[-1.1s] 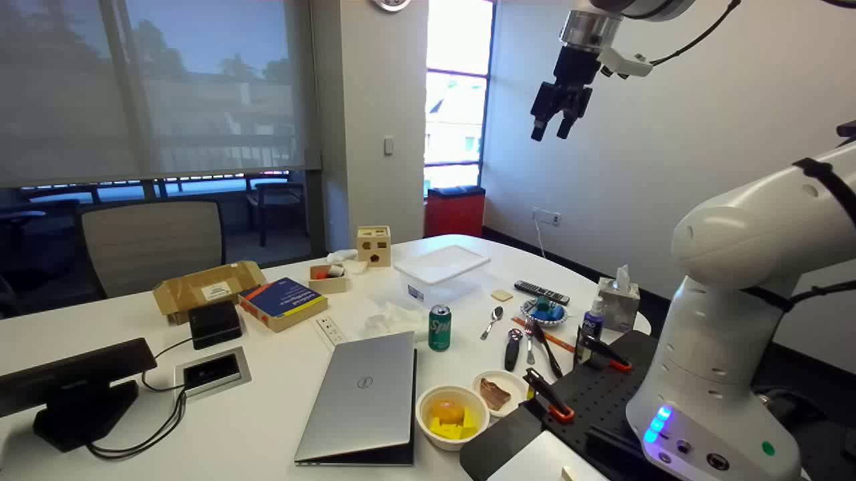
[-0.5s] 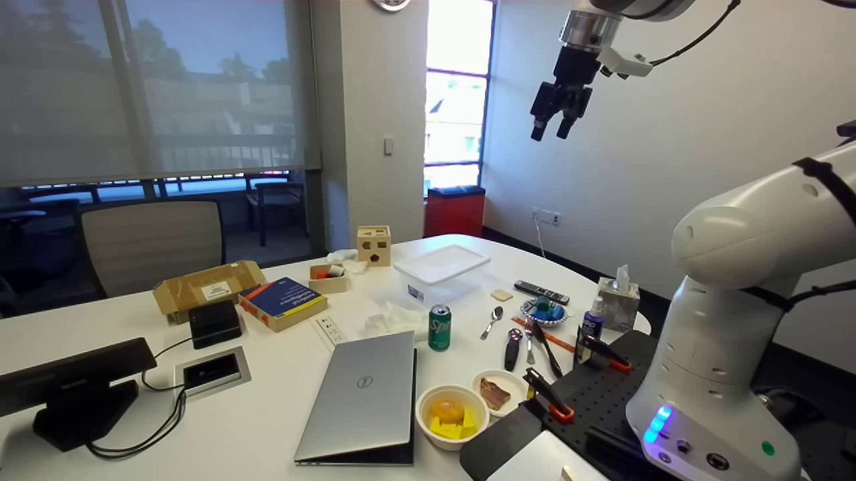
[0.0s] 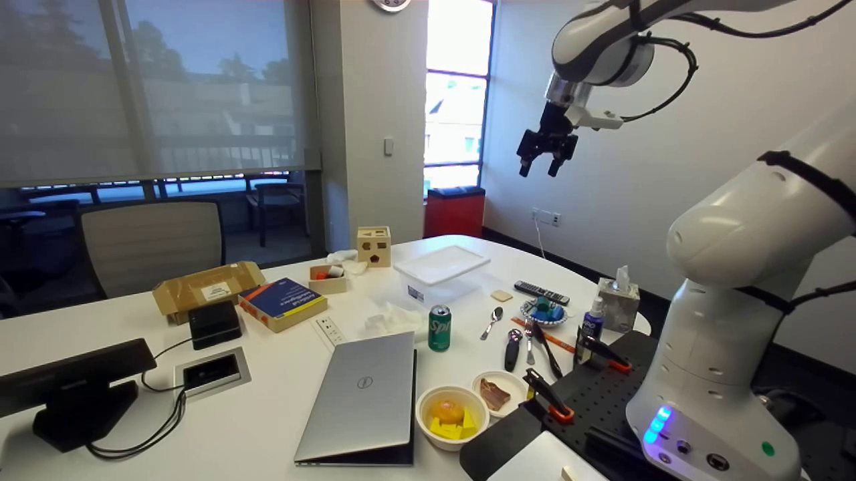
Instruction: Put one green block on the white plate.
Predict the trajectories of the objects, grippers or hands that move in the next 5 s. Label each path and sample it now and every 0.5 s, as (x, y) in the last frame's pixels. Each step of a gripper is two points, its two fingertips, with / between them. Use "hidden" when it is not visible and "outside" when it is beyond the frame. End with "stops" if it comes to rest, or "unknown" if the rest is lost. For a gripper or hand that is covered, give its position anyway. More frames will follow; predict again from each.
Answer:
green block: (543, 305) (543, 305) (543, 305) (543, 305) (543, 305) (543, 305) (543, 305) (539, 295) (519, 267) (481, 290) (487, 321)
gripper: (549, 175)/(523, 175) (555, 228)/(527, 225) (542, 265)/(515, 260) (546, 290)/(521, 286) (551, 294)/(526, 288) (550, 308)/(525, 300) (548, 310)/(534, 306) (545, 301)/(533, 298) (524, 273)/(512, 270) (485, 294)/(472, 291) (493, 330)/(477, 327)

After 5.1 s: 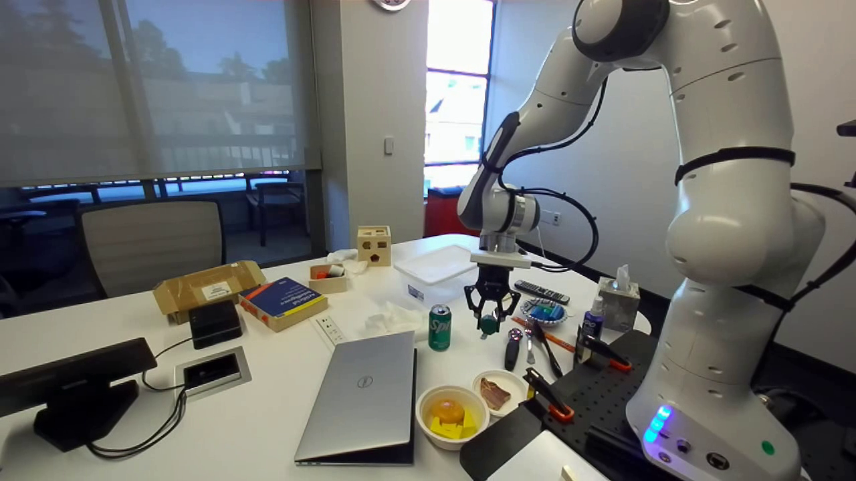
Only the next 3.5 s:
green block: (488, 325) (503, 338) (500, 361) (499, 373) stops
gripper: (496, 332)/(480, 329) (512, 344)/(496, 342) (510, 366)/(493, 364) (509, 380)/(493, 378) (510, 381)/(495, 378) (515, 375)/(489, 370) (508, 340)/(477, 332) (514, 290)/(481, 285)

